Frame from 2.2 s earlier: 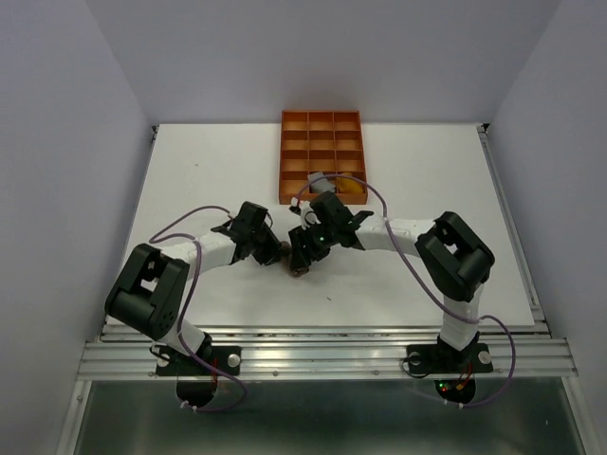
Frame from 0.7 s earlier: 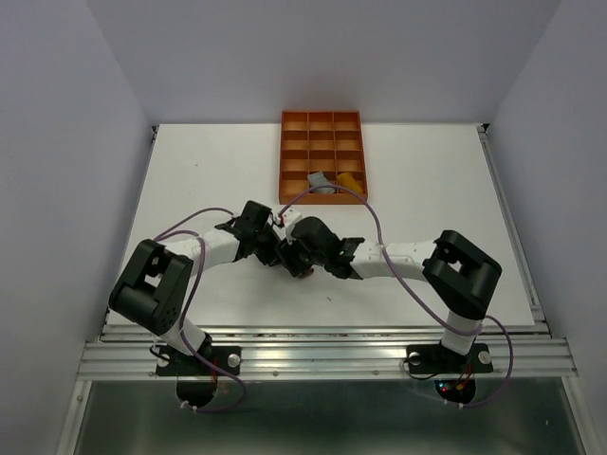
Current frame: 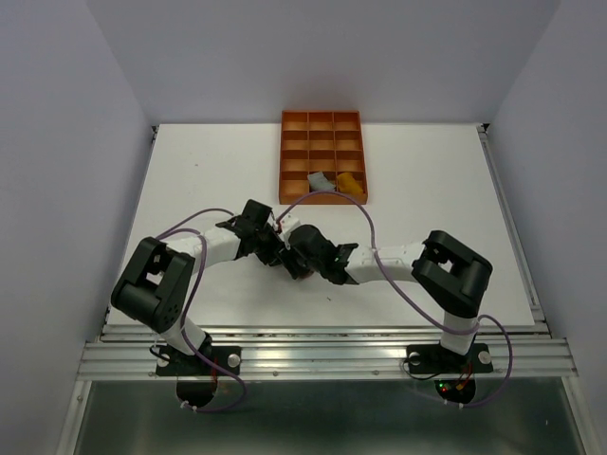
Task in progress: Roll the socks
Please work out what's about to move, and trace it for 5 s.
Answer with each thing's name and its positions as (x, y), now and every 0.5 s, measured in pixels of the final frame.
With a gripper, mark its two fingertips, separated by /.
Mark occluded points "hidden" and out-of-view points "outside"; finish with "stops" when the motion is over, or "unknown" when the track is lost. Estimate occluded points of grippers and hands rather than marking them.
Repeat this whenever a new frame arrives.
brown rolled sock: (296, 264) hidden hidden (305, 260) (322, 231) (325, 190) (317, 170) (308, 166) (305, 167) hidden hidden
robot's left gripper: (289, 261)/(292, 257) (288, 260)/(292, 257) (272, 268)/(292, 254) (257, 237)/(276, 221) (261, 193)/(281, 183) (274, 154)/(287, 150) (279, 160)/(286, 158) stops
robot's right gripper: (284, 266)/(295, 255) (291, 261)/(293, 258) (292, 260)/(297, 256) (307, 266)/(312, 262) (329, 230)/(335, 227) (328, 183)/(334, 180) (320, 165)/(326, 163) (311, 165)/(316, 162) (304, 160)/(309, 157) (302, 156)/(307, 152) (295, 168)/(300, 165)

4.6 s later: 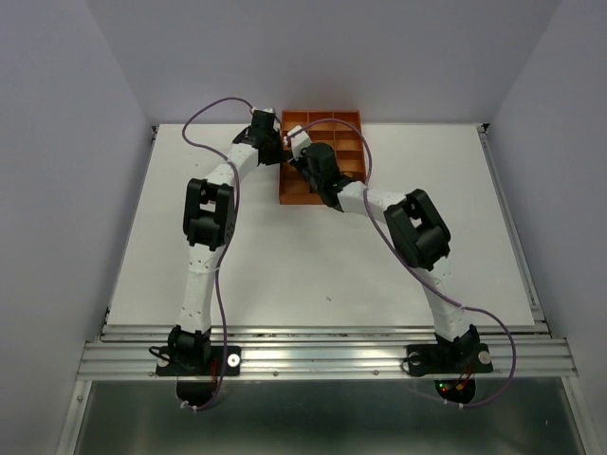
robot's right gripper: (301, 159)/(306, 156) (295, 170)/(300, 167) (293, 182)/(298, 179) (295, 179)/(300, 177) (294, 181)/(299, 179) (294, 184)/(299, 181) (290, 188)/(295, 185) (291, 191)/(303, 182) (288, 189)/(303, 179) (282, 178)/(297, 168) (280, 181)/(295, 171)

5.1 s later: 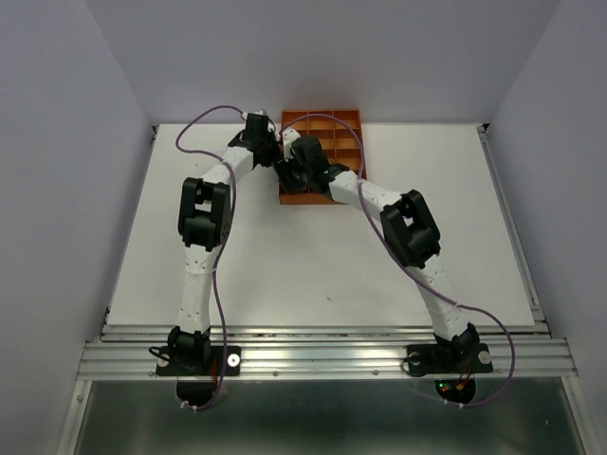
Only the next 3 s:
robot's left gripper: (281, 161)/(284, 159) (281, 161)/(284, 159) (281, 161)/(284, 159) (281, 161)/(284, 159) (277, 161)/(287, 156) (265, 132)/(288, 122) (221, 190)/(247, 176)
robot's right gripper: (279, 182)/(293, 172) (276, 185)/(291, 176) (276, 185)/(296, 177) (277, 184)/(299, 175) (282, 171)/(306, 161) (306, 155)/(335, 148) (371, 192)/(403, 197)

